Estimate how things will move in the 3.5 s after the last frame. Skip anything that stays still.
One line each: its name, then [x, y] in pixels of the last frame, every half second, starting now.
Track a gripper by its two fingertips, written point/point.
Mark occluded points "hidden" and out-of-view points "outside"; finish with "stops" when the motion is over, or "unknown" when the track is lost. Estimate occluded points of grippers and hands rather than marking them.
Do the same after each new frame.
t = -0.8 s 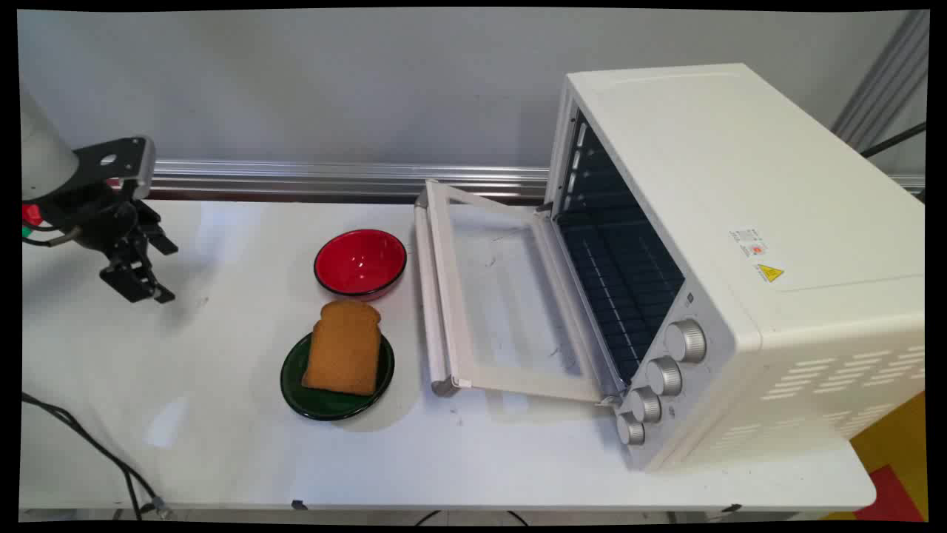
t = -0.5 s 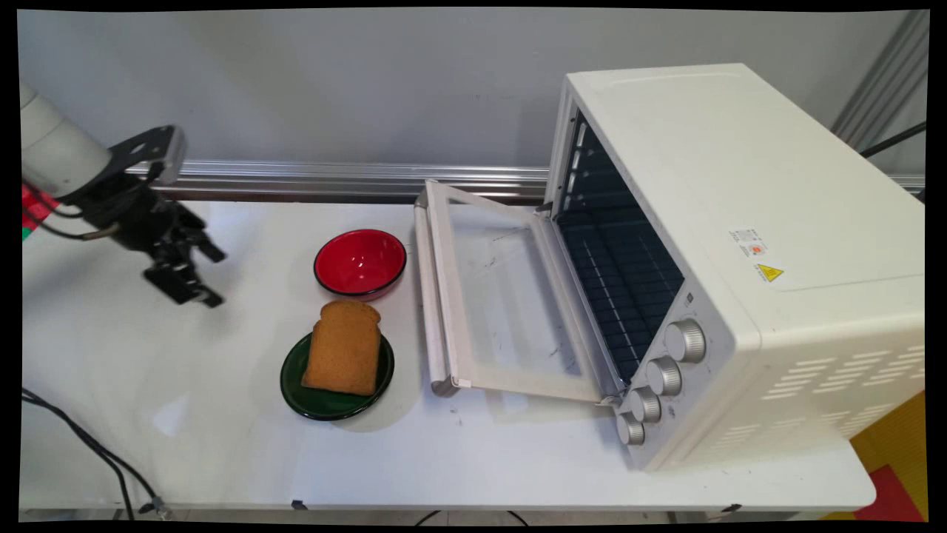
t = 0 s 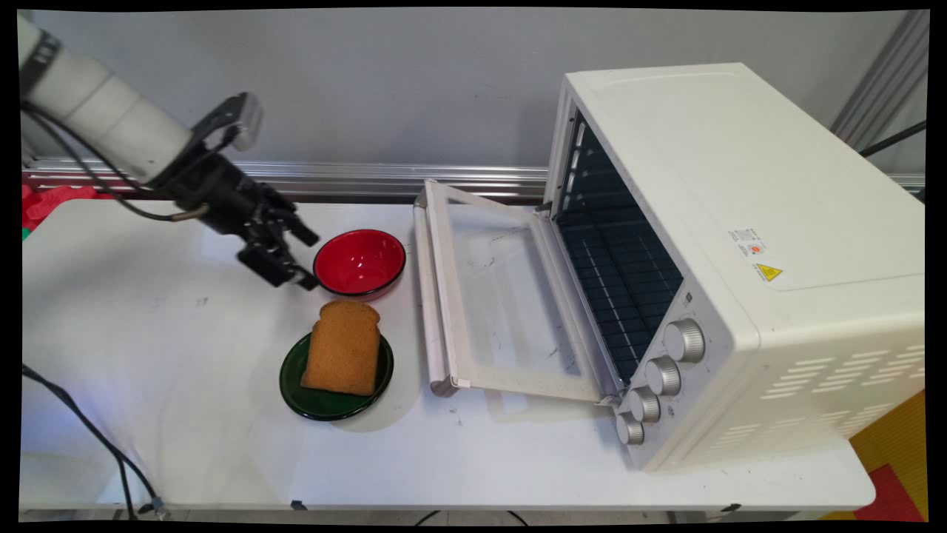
white oven door: [511, 296] [511, 296] [511, 296] [511, 296] [511, 296] [512, 294] [521, 281] [527, 272]
black gripper: [314, 286]/[317, 241] [351, 284]/[352, 239] [372, 282]/[374, 260] [386, 285]/[388, 279] [405, 298]/[407, 294] [428, 305]/[429, 300] [459, 281]/[460, 276] [479, 265]/[481, 261]

